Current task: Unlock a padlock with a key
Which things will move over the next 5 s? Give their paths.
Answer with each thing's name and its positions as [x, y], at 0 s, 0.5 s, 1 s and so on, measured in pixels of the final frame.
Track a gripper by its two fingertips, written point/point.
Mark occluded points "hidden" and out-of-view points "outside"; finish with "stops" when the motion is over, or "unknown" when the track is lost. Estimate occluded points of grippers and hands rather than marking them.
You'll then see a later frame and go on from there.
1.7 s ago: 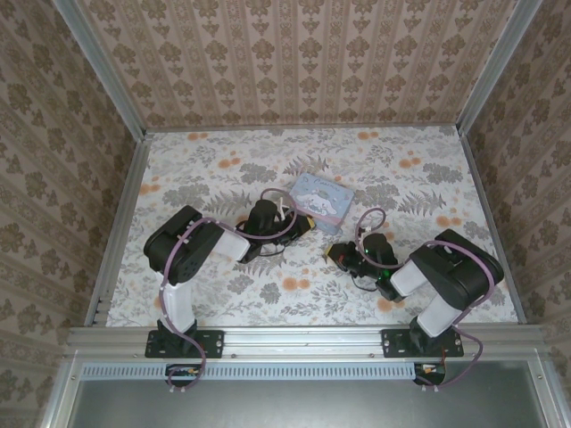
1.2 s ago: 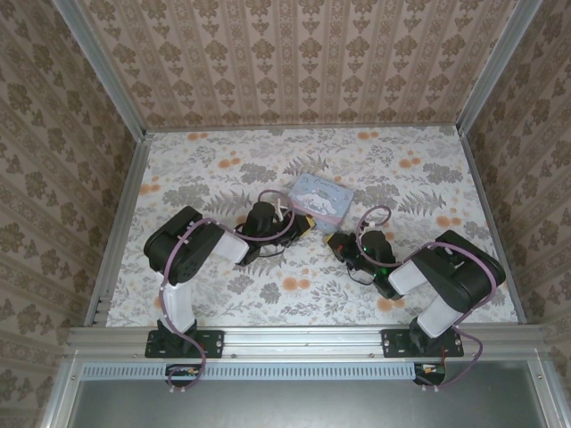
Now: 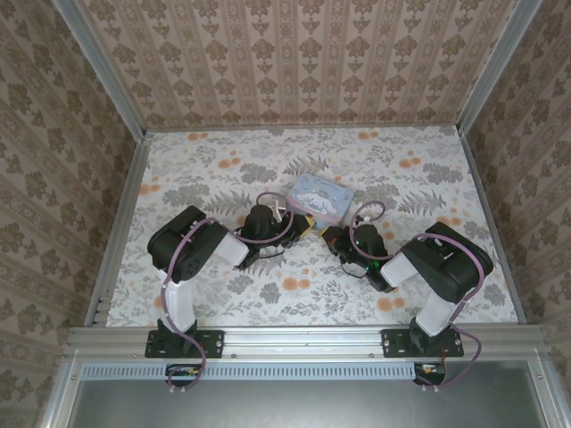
light blue cartoon tin box: [320, 201] [320, 201] [318, 199] [314, 196] [311, 193] [310, 192] [309, 191] [309, 191] [309, 193] [311, 197] [311, 200]
small blue padlock: [312, 225] [312, 224] [312, 223] [309, 219] [307, 215] [306, 215] [305, 214] [305, 214] [305, 215] [304, 219] [303, 222]
robot's right gripper: [320, 230]/[321, 231] [320, 229]/[320, 229] [319, 228]/[319, 228] [315, 223]/[316, 223] [316, 219]/[316, 220] [317, 213]/[317, 214] [314, 214]/[314, 215] [312, 214]/[312, 214] [309, 213]/[310, 217] [311, 218]/[318, 230] [318, 236]/[328, 238]

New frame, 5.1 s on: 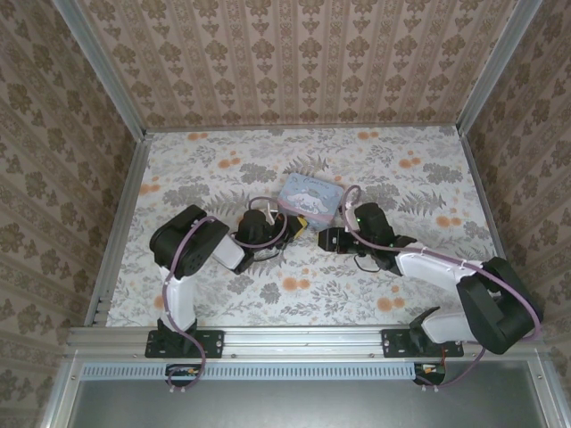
robot's right gripper: [316, 236]/[326, 236] [314, 247]/[322, 241] [306, 245]/[314, 237] [304, 239]/[311, 233] [306, 232]/[307, 232] [302, 232]/[307, 230] [308, 230]/[317, 226] [304, 239]/[313, 232] [301, 237]/[309, 228] [300, 230]/[301, 229] [298, 234]/[310, 229]

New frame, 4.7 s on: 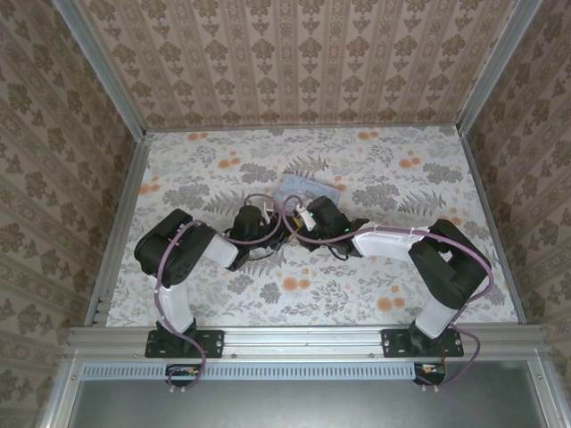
light blue cartoon tin box: [306, 199] [305, 195] [305, 191] [304, 189] [304, 191] [304, 193] [304, 193] [304, 193] [304, 191] stops
robot's left gripper: [302, 222]/[303, 221] [302, 223]/[304, 221] [300, 223]/[305, 214] [286, 211]/[301, 202] [266, 208]/[290, 200] [262, 208]/[285, 199] [262, 208]/[285, 199] [262, 212]/[285, 203] [271, 219]/[289, 213] [284, 227]/[293, 223] [294, 226]/[299, 222]
robot's right gripper: [297, 232]/[303, 228] [305, 230]/[316, 228] [309, 217]/[320, 217] [315, 211]/[324, 213] [307, 221]/[316, 221] [301, 223]/[310, 222] [300, 221]/[306, 219] [302, 220]/[303, 219] [301, 217]/[301, 217] stops

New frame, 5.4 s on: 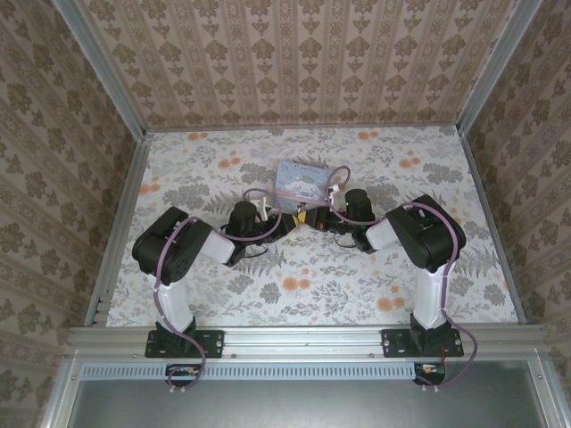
robot's left gripper: [296, 221]/[300, 218] [299, 217]/[301, 215] [299, 218]/[302, 215] [298, 221]/[303, 218] [299, 219]/[302, 217] [301, 218]/[301, 218] [301, 217]/[301, 217] [300, 219]/[300, 219] [303, 221]/[303, 221] [292, 212]/[308, 218] [267, 197]/[287, 197]

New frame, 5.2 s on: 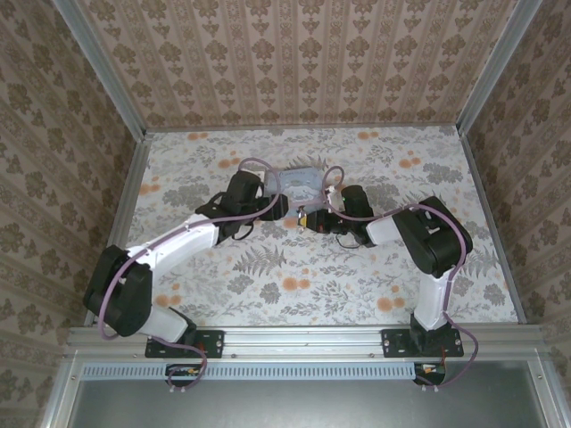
light blue cartoon tin box: [295, 193] [292, 207] [292, 207] [294, 207] [297, 206] [301, 202] [304, 198] [305, 195] [306, 197] stops
small blue padlock: [302, 215] [307, 224] [307, 224] [309, 223] [311, 220] [316, 216] [320, 212] [322, 209] [322, 211] [322, 214] [322, 216]
robot's left gripper: [264, 198]/[285, 197] [262, 202]/[285, 201] [264, 209]/[288, 211] [265, 206]/[288, 213] [270, 204]/[292, 211] [274, 201]/[295, 208] [278, 199]/[299, 206] [282, 198]/[302, 205] [282, 197]/[305, 205] [279, 204]/[303, 211] [273, 210]/[298, 213]
robot's right gripper: [303, 220]/[303, 221] [306, 227]/[307, 227] [307, 227]/[307, 227] [309, 227]/[309, 227] [312, 221]/[312, 222] [317, 216]/[318, 217] [322, 214]/[322, 214] [324, 209]/[324, 210] [324, 212]/[324, 212] [323, 214]/[328, 217] [322, 213]/[328, 216]

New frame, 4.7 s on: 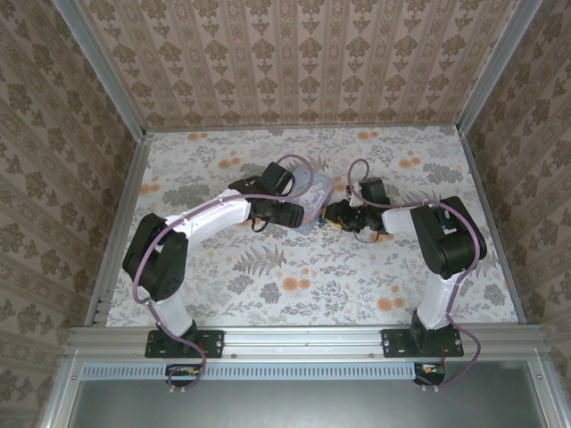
small blue padlock: [322, 216] [322, 217] [319, 218] [317, 220] [317, 221] [316, 221] [315, 221] [320, 220] [327, 216] [329, 206] [314, 232]
robot's left gripper: [275, 208]/[299, 214] [272, 209]/[296, 212] [270, 211]/[295, 213] [269, 212]/[293, 214] [268, 214]/[293, 216] [266, 213]/[291, 215] [265, 213]/[290, 215] [264, 208]/[290, 214] [263, 211]/[288, 218] [264, 210]/[289, 217] [264, 206]/[291, 213]
robot's right gripper: [323, 213]/[328, 217] [321, 214]/[327, 217] [319, 215]/[325, 218] [313, 221]/[321, 224] [314, 223]/[321, 225] [313, 223]/[318, 225] [314, 224]/[315, 224] [320, 222]/[320, 222] [327, 217]/[328, 217] [330, 206]/[330, 206] [337, 221]/[337, 221]

